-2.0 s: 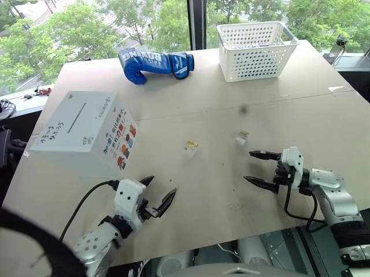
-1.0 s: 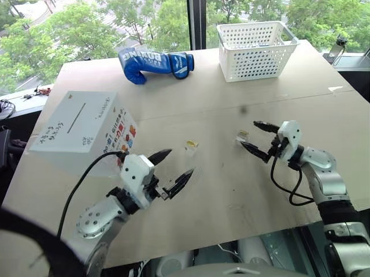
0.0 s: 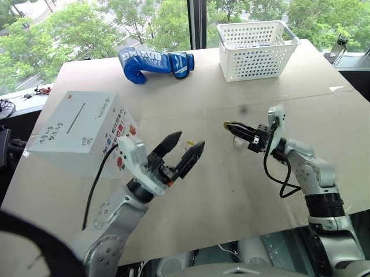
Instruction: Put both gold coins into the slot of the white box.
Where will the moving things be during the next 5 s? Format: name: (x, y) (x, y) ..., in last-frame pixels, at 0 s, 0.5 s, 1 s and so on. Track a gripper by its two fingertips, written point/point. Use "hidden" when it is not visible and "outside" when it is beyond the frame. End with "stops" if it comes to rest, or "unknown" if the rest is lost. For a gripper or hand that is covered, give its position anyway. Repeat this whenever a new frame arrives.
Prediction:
gold coin: (228, 125) (202, 114) (198, 107) (196, 108) (196, 108) (171, 95) (115, 61) (77, 103) (65, 122) (65, 123) hidden
left gripper: (182, 132)/(204, 141) (190, 113)/(195, 111) (191, 102)/(193, 101) (191, 103)/(192, 102) (191, 105)/(192, 104) (168, 92)/(169, 91) (112, 55)/(114, 56) (75, 97)/(77, 98) (63, 117)/(65, 118) (63, 119)/(65, 120) (99, 128)/(117, 137)
right gripper: (228, 123)/(226, 126) (202, 112)/(201, 114) (197, 103)/(196, 105) (195, 104)/(194, 106) (195, 104)/(194, 106) (193, 102)/(193, 111) (199, 98)/(196, 121) (191, 97)/(190, 123) (191, 97)/(189, 123) (191, 96)/(188, 122) (192, 120)/(188, 143)

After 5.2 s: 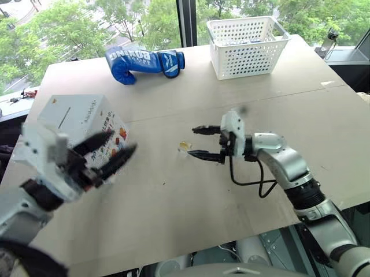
gold coin: (185, 145) (185, 143) (179, 140) (169, 134) (161, 130) (159, 127) (157, 122) hidden hidden hidden hidden
left gripper: (114, 131)/(137, 144) (121, 152)/(141, 167) (123, 148)/(143, 161) (135, 138)/(151, 145) (148, 122)/(156, 125) (157, 117)/(159, 118) (124, 102)/(126, 103) (44, 75)/(46, 76) (46, 117)/(49, 117) (56, 122)/(58, 122) (45, 96)/(64, 98)
right gripper: (192, 130)/(187, 152) (184, 137)/(179, 150) (179, 139)/(178, 142) (172, 133)/(170, 136) (165, 129)/(164, 132) (162, 128)/(161, 133) (165, 117)/(164, 129) (173, 90)/(172, 115) (171, 90)/(170, 116) (171, 91)/(170, 116) (176, 94)/(176, 118)

